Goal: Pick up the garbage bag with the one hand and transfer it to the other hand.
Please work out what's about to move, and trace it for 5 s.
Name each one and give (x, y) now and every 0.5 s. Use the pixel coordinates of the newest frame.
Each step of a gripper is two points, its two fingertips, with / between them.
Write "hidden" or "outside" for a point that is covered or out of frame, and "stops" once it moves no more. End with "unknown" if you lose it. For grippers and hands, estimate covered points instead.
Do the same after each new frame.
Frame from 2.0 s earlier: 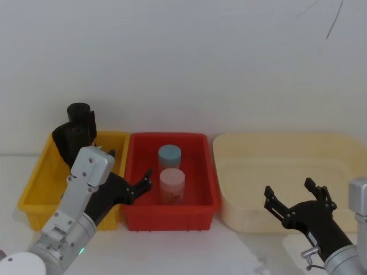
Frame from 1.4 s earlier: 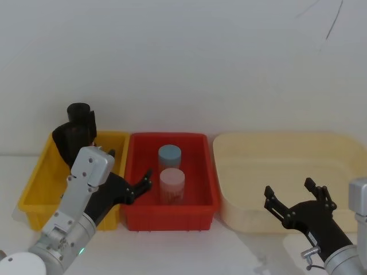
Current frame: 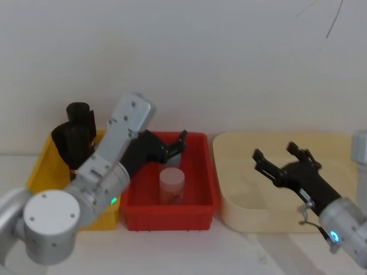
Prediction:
robot's left gripper: (151, 110)/(186, 133) (103, 90)/(141, 110) (64, 110)/(102, 125) (45, 130)/(82, 141) (50, 137)/(85, 146) (63, 134)/(96, 142) (75, 129)/(107, 139) (79, 128)/(110, 138) stops
robot's right gripper: (256, 152)/(289, 144) (215, 119)/(245, 110) (185, 122)/(216, 110) (173, 133)/(203, 119) (170, 140)/(201, 126) (169, 146)/(199, 132) (167, 150)/(196, 136) (161, 162)/(188, 146) (155, 172)/(181, 155) (154, 180)/(179, 162) (151, 185)/(176, 165)

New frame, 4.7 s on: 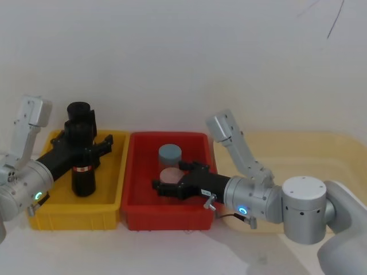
black garbage bag roll: (81, 160) (81, 160) (81, 160) (84, 160) (88, 160) (88, 160) (88, 156) (90, 129) (103, 89) (134, 56) (171, 47)
pink-lidded toothpick jar: (172, 186) (172, 186) (171, 186) (170, 187) (170, 187) (170, 187) (170, 183) (176, 158) (199, 116) (246, 80) (308, 87)
robot's left gripper: (81, 127)/(112, 137) (81, 127)/(112, 137) (81, 127)/(112, 137) (85, 128)/(108, 135) (89, 129)/(103, 134) (89, 130)/(103, 134) (89, 129)/(103, 134) (90, 104)/(104, 110) (103, 55)/(117, 63) (137, 23)/(150, 32) (177, 14)/(189, 22)
robot's right gripper: (153, 182)/(178, 163) (151, 187)/(176, 167) (153, 186)/(178, 167) (157, 182)/(174, 169) (158, 182)/(174, 169) (158, 182)/(174, 169) (158, 182)/(174, 169) (162, 153)/(179, 141) (183, 103)/(203, 91) (234, 68)/(257, 56) (301, 73)/(327, 61)

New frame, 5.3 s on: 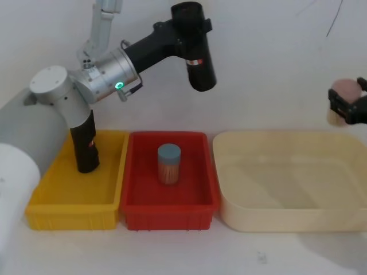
black garbage bag roll: (194, 46) (210, 46) (214, 46) stops
pink-lidded toothpick jar: (343, 103) (334, 138) (273, 198) stops
robot's left gripper: (201, 13)/(211, 20) (216, 13)/(226, 20) (221, 12)/(230, 20) (222, 12)/(232, 20) (222, 13)/(232, 20) (222, 13)/(232, 20) (222, 13)/(232, 20) (222, 13)/(232, 20) (222, 13)/(232, 20) (222, 13)/(232, 20) (219, 10)/(236, 23)
robot's right gripper: (331, 91)/(357, 80) (327, 118)/(353, 106) (317, 127)/(352, 110) (294, 110)/(327, 91) (243, 90)/(274, 66) (216, 79)/(245, 53) (208, 74)/(237, 47) (200, 73)/(228, 46) (199, 70)/(221, 48) (201, 66)/(217, 51) (202, 66)/(218, 51)

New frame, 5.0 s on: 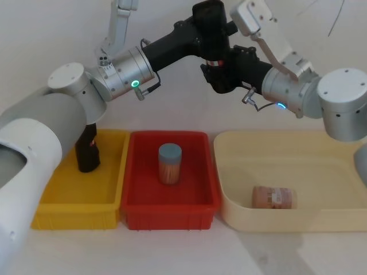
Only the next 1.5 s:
black garbage bag roll: (216, 46) (249, 53) (280, 101) (311, 150)
robot's right gripper: (202, 66)/(218, 51) (236, 70)/(253, 57) (284, 87)/(312, 70) (323, 103)/(357, 85)

